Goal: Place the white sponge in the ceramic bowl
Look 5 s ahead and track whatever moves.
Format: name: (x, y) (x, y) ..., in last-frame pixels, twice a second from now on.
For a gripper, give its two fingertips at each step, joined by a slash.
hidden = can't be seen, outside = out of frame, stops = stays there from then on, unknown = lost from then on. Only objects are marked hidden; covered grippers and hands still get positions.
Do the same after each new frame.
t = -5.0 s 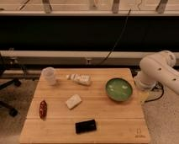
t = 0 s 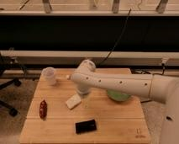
robot's right gripper: (86, 109)/(80, 91) (83, 108)/(77, 91) (82, 107)/(75, 90) (81, 106)/(74, 90) (81, 106)/(73, 90) (79, 105)/(71, 90) (78, 105)/(69, 90) stops

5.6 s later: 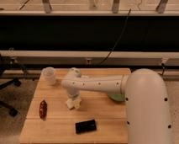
white sponge: (74, 102) (77, 99) (80, 97) (84, 94) (87, 92) (90, 89) (94, 87) (97, 84) (100, 82) (104, 80) (108, 81)
robot's right gripper: (76, 109)/(68, 94) (74, 108)/(69, 99) (71, 102)/(70, 100) (70, 97)/(70, 96) (74, 91)/(74, 90) (83, 88)/(83, 87) (87, 85)/(87, 84) (92, 84)/(91, 81) (96, 86)/(93, 76) (102, 83)/(101, 80) (106, 83)/(105, 81)

